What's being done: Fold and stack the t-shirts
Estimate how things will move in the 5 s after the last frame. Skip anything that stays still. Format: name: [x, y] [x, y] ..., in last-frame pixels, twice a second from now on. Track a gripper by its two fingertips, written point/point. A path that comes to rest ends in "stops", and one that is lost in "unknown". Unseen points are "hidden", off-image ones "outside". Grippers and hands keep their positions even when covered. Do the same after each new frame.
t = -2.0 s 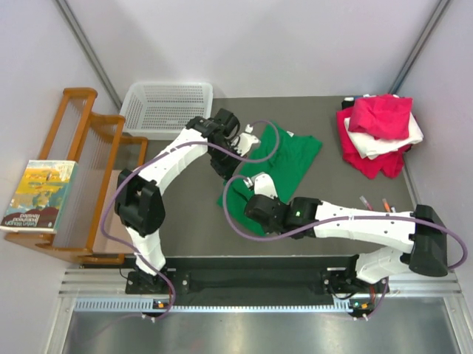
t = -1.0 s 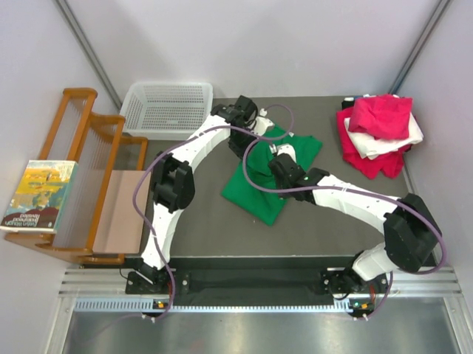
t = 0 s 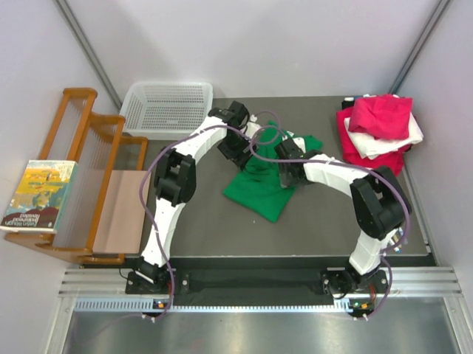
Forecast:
robot's left gripper: [230, 159]/[242, 170] [189, 119]/[208, 126] [183, 141]/[202, 147] [183, 141]/[202, 147] [184, 142]/[203, 148] [187, 145]/[205, 150] [190, 146]/[208, 151] stops
robot's right gripper: [290, 184]/[308, 182] [274, 163]/[296, 162] [237, 185]/[255, 182] [234, 185]/[251, 183] [251, 160]/[268, 161] [268, 139]/[285, 140] [263, 183]/[279, 186] [265, 181]/[281, 184] [275, 172]/[291, 176] [275, 160]/[291, 165] [238, 167]/[251, 173]

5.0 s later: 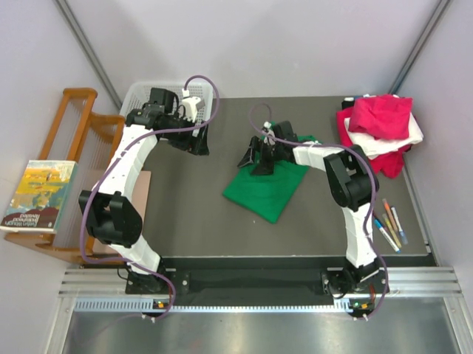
green t-shirt: [272, 172] [272, 172] [272, 172] [272, 172] [272, 172] [272, 172] [272, 172] [272, 171] [272, 172] [269, 178] [265, 185]
robot's left gripper: [191, 146]/[209, 153] [192, 147]/[209, 154] [199, 153]/[215, 161] [216, 176]/[230, 185] [223, 187]/[236, 196] [224, 188]/[235, 196] [226, 189]/[235, 194] [228, 194]/[234, 197] [230, 199]/[230, 199] [224, 202]/[224, 202] [220, 204]/[220, 204]
robot's right gripper: [238, 167]/[250, 174] [239, 167]/[251, 174] [258, 173]/[266, 184] [258, 185]/[271, 190] [274, 235]/[292, 237] [269, 224]/[282, 226] [269, 219]/[274, 220] [270, 219]/[274, 219] [272, 219]/[272, 219] [281, 224]/[281, 224] [284, 231]/[284, 231]

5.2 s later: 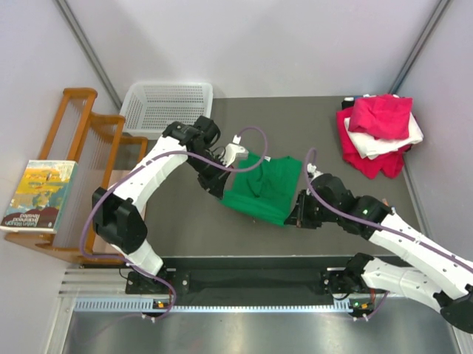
green t-shirt: [264, 188] [263, 187] [265, 187] [265, 184] [264, 180] stops
robot's left gripper: [222, 199]/[222, 199] [239, 171]/[239, 171] [243, 169]/[243, 169] [246, 157]/[246, 157] [246, 157]/[246, 157] [243, 152]/[244, 152] [218, 142]/[234, 148] [188, 123]/[208, 130] [188, 148]/[206, 156] [186, 146]/[204, 156] [185, 144]/[203, 154]
robot's right gripper: [286, 222]/[286, 222] [290, 210]/[290, 210] [297, 187]/[297, 187] [296, 171]/[296, 171] [295, 171]/[295, 171] [294, 160]/[294, 160] [291, 156]/[308, 165] [279, 150]/[293, 159] [259, 187]/[272, 198] [253, 154]/[265, 166] [252, 174]/[261, 188]

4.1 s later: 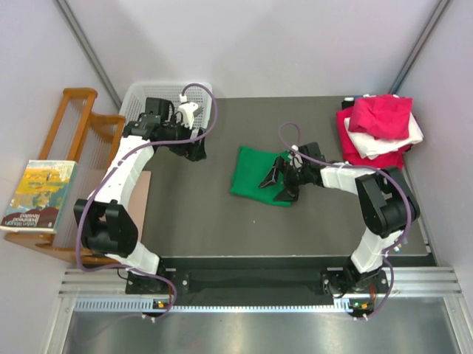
robot's right gripper: [260, 187]/[273, 198] [250, 146]/[261, 158] [251, 173]/[261, 188] [244, 158]/[252, 172] [243, 156]/[250, 171] [238, 148]/[245, 163] [247, 145]/[255, 160] [269, 156]/[276, 170] [280, 149]/[287, 163] [303, 155]/[312, 170] [299, 154]/[308, 170]

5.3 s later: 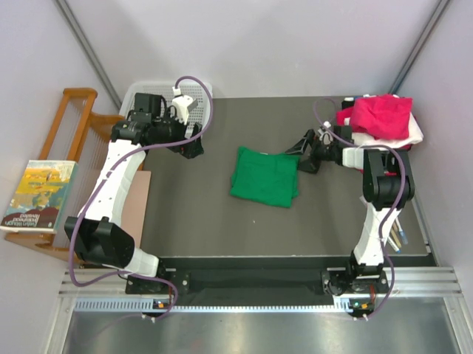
green t-shirt: [265, 176] [258, 180] [253, 183] [265, 142] [329, 83] [377, 88] [385, 96] [387, 108] [389, 113] stops
robot's left gripper: [185, 140]/[203, 151] [185, 140]/[204, 151] [185, 139]/[204, 150] [185, 139]/[203, 150] [183, 143]/[202, 154] [183, 143]/[202, 154] [184, 145]/[203, 156] [184, 146]/[203, 157] [183, 146]/[202, 157] [184, 153]/[203, 163] [185, 155]/[204, 165]
robot's right gripper: [285, 154]/[294, 168] [272, 160]/[281, 172] [272, 177]/[272, 177] [267, 155]/[267, 155] [339, 67]/[339, 67] [391, 76]/[391, 77] [405, 69]/[405, 70] [399, 111]/[402, 125] [399, 72]/[410, 96] [368, 72]/[375, 94] [353, 103]/[358, 122]

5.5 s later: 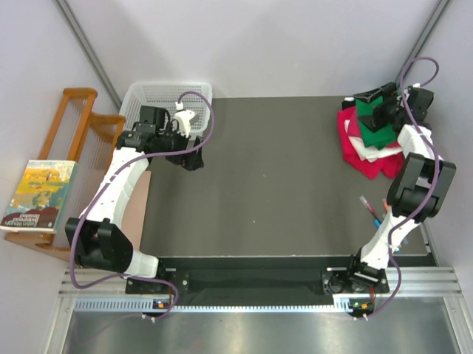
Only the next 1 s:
robot's left gripper: [185, 155]/[203, 165] [184, 154]/[203, 164] [177, 141]/[199, 150]
robot's right gripper: [354, 97]/[358, 116] [347, 115]/[353, 135] [322, 79]/[338, 86]

